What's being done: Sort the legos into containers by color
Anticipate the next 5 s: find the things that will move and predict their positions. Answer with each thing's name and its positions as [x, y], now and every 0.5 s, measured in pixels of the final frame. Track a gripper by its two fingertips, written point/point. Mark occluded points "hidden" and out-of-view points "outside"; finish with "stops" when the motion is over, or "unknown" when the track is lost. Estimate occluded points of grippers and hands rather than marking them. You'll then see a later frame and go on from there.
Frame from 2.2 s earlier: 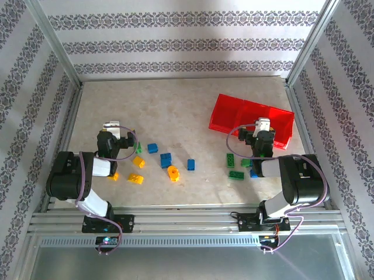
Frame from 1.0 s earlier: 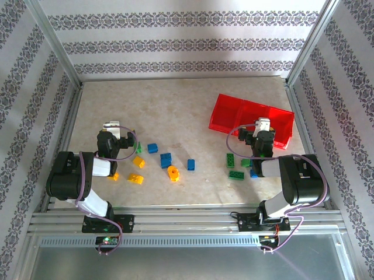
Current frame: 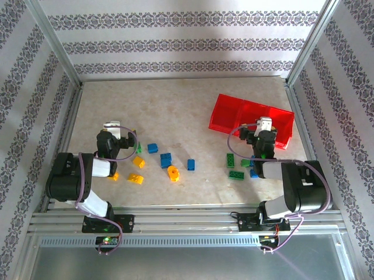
red three-compartment tray: [252, 121] [252, 121] [248, 120] [245, 119] [225, 121] [200, 122] [194, 121] stops
robot's left gripper: [112, 129]/[132, 130] [98, 126]/[120, 122] [91, 133]/[112, 125] [92, 135]/[112, 127] [93, 134]/[112, 126] [95, 135]/[114, 127] [96, 137]/[115, 128] [94, 148]/[112, 136] [97, 171]/[113, 156] [103, 185]/[114, 172] [108, 181]/[119, 171]
robot's right gripper: [246, 125]/[267, 127] [256, 117]/[275, 123] [260, 121]/[275, 127] [254, 123]/[260, 125] [235, 125]/[239, 126] [209, 126]/[212, 127] [200, 124]/[210, 126] [199, 119]/[215, 121] [205, 130]/[226, 131] [211, 131]/[232, 133] [212, 130]/[233, 132]

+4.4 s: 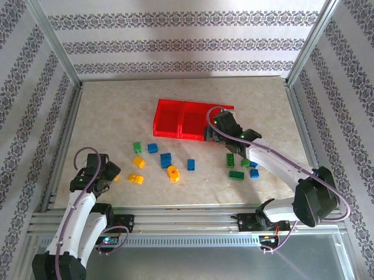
small yellow lego brick: [113, 175] hidden hidden hidden hidden hidden hidden hidden hidden [170, 121] [170, 121]
robot's left gripper: [101, 185]/[114, 170] [108, 182]/[119, 170] [108, 181]/[116, 174] [110, 178]/[115, 175] [131, 144]/[137, 143] [156, 122]/[162, 122] [167, 115]/[173, 116] [167, 118]/[173, 118] [165, 119]/[174, 120] [162, 116]/[173, 116] [151, 117]/[171, 117]
robot's right gripper: [209, 131]/[231, 133] [212, 130]/[233, 132] [212, 130]/[233, 133] [214, 134]/[235, 138] [222, 135]/[243, 141] [239, 142]/[259, 152] [248, 151]/[266, 163] [245, 155]/[263, 167] [246, 157]/[262, 167] [250, 158]/[263, 167] [251, 157]/[264, 165]

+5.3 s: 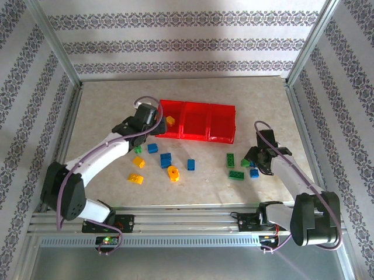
small blue lego brick: [254, 161] [254, 161] [254, 161] [254, 161] [254, 159] hidden hidden [196, 121] [193, 124] [189, 128] [189, 128]
robot's left gripper: [140, 123]/[161, 122] [128, 137]/[150, 134] [129, 138]/[150, 135] [129, 139]/[150, 135] [129, 139]/[150, 136] [129, 139]/[150, 135] [128, 142]/[149, 138] [126, 143]/[147, 138] [126, 143]/[147, 138] [126, 143]/[146, 138] [126, 147]/[146, 142]
robot's right gripper: [251, 157]/[263, 165] [249, 156]/[260, 163] [251, 157]/[259, 162] [250, 157]/[257, 162] [252, 155]/[257, 158] [236, 137]/[242, 139] [204, 123]/[210, 123] [194, 117]/[199, 117] [191, 120]/[199, 120] [189, 118]/[200, 118] [194, 120]/[213, 122]

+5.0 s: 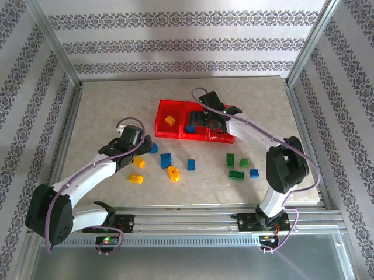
robot's left gripper: [126, 147]/[146, 142] [128, 154]/[147, 149] [128, 160]/[146, 156] [129, 164]/[141, 161] [132, 164]/[138, 162] [133, 157]/[139, 155] [140, 144]/[146, 142] [155, 125]/[161, 125] [166, 114]/[172, 115] [169, 116]/[175, 116] [167, 115]/[176, 116]
robot's right gripper: [194, 120]/[213, 121] [220, 132]/[241, 137] [232, 139]/[252, 147] [232, 140]/[252, 148] [235, 141]/[254, 150] [242, 148]/[260, 159] [246, 152]/[264, 164] [250, 158]/[268, 170] [252, 159]/[270, 173] [253, 160]/[270, 174] [252, 162]/[269, 175]

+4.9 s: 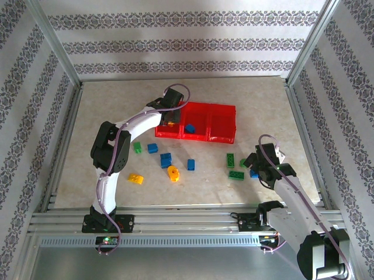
robot's left gripper: [167, 115]/[176, 116] [165, 117]/[173, 117] [164, 119]/[168, 120] [163, 126]/[167, 126] [168, 121]/[172, 121] [169, 120]/[173, 120] [157, 119]/[169, 119] [155, 120]/[168, 120] stops
robot's right gripper: [252, 162]/[269, 175] [251, 162]/[268, 176] [250, 163]/[267, 176] [246, 165]/[262, 178] [245, 168]/[260, 180] [249, 173]/[261, 184] [251, 172]/[261, 182] [249, 171]/[257, 180] [249, 172]/[257, 179] [249, 165]/[257, 172] [249, 166]/[256, 172]

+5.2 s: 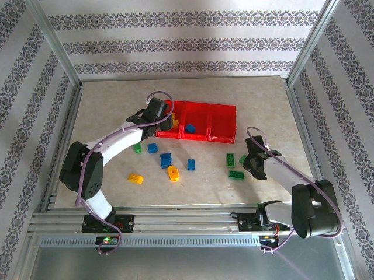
robot's left gripper: [155, 121]/[168, 121] [147, 127]/[167, 125] [136, 134]/[157, 131] [126, 140]/[147, 135] [122, 144]/[143, 138] [121, 144]/[142, 137] [123, 146]/[143, 140] stops
robot's right gripper: [250, 166]/[255, 170] [249, 162]/[254, 165] [225, 136]/[230, 138] [197, 121]/[203, 120] [195, 121]/[203, 120] [192, 120]/[202, 118] [186, 124]/[206, 122] [191, 147]/[212, 145] [185, 164]/[200, 162] [188, 167]/[196, 166] [187, 163]/[193, 163]

